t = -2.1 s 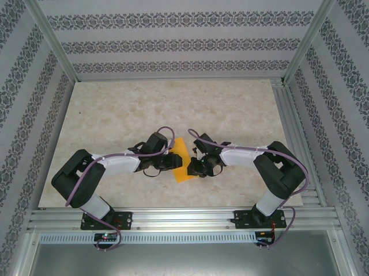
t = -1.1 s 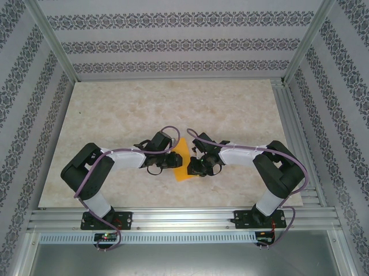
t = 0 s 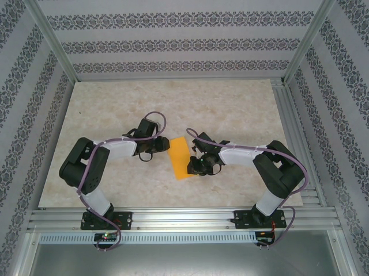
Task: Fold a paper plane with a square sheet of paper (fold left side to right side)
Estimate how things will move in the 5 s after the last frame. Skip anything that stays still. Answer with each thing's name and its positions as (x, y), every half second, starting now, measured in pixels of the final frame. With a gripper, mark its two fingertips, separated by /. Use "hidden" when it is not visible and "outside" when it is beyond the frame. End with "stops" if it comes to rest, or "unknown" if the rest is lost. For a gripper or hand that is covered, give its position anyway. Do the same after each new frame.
robot's left gripper: (162, 147)/(168, 146) (172, 151)/(176, 150) (173, 150)/(177, 150) (172, 150)/(176, 149) (166, 144)/(171, 142) (154, 130)/(160, 129) (165, 154)/(172, 152) (166, 161)/(174, 159) (168, 158)/(175, 156) stops
robot's right gripper: (190, 174)/(192, 174) (190, 174)/(192, 174) (190, 174)/(192, 174) (190, 173)/(192, 174) (190, 173)/(192, 174) (190, 169)/(195, 170) (193, 154)/(200, 155) (192, 158)/(198, 159) (190, 168)/(197, 168) (187, 172)/(194, 172) (191, 158)/(197, 159)

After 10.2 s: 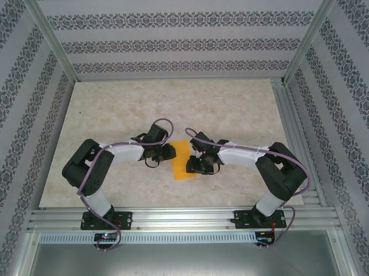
robot's right gripper: (188, 172)/(195, 173) (189, 172)/(195, 173) (189, 172)/(195, 172) (184, 170)/(191, 171) (187, 167)/(194, 168) (188, 160)/(196, 162) (190, 162)/(199, 164) (189, 163)/(197, 165) (189, 163)/(197, 165) (187, 163)/(195, 166) (185, 166)/(193, 169)

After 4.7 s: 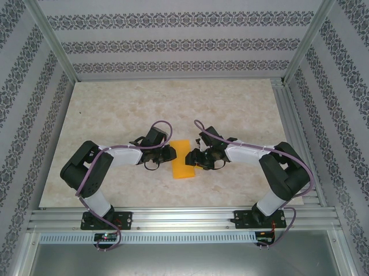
robot's left gripper: (171, 157)/(175, 156) (171, 157)/(175, 156) (170, 158)/(174, 157) (168, 155)/(174, 154) (180, 169)/(189, 173) (185, 168)/(198, 175) (184, 169)/(193, 176) (185, 170)/(188, 172) (184, 173)/(185, 173) (179, 169)/(180, 169) (176, 165)/(177, 165)
robot's right gripper: (186, 165)/(194, 167) (184, 166)/(192, 169) (182, 162)/(190, 166) (180, 153)/(187, 156) (179, 150)/(184, 154) (180, 151)/(185, 155) (180, 152)/(185, 155) (181, 153)/(186, 157) (181, 153)/(186, 156) (186, 144)/(194, 149) (185, 166)/(187, 166)

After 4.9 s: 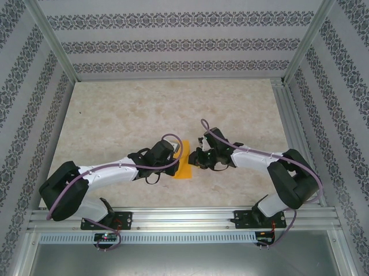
robot's right gripper: (188, 163)/(190, 164) (186, 173)/(188, 173) (186, 173)/(189, 174) (186, 173)/(188, 174) (185, 174)/(188, 174) (185, 174)/(188, 174) (185, 174)/(188, 174) (185, 174)/(188, 174) (184, 172)/(188, 173) (182, 162)/(184, 163) (179, 159)/(181, 160)

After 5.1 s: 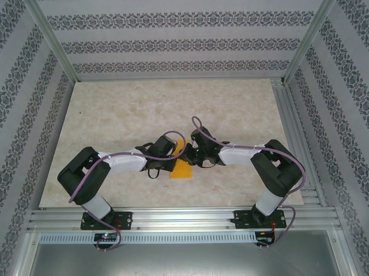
robot's left gripper: (172, 164)/(172, 164) (172, 164)/(172, 164) (172, 164)/(172, 164) (172, 164)/(172, 164) (171, 163)/(173, 164) (169, 158)/(173, 158) (175, 169)/(178, 169) (174, 171)/(177, 171) stops
robot's right gripper: (178, 158)/(180, 160) (177, 158)/(179, 160) (179, 162)/(182, 163) (180, 162)/(182, 163) (180, 162)/(183, 163) (180, 162)/(183, 163) (180, 162)/(183, 163) (180, 162)/(183, 163) (180, 162)/(183, 163) (182, 162)/(182, 162) (180, 167)/(180, 167)

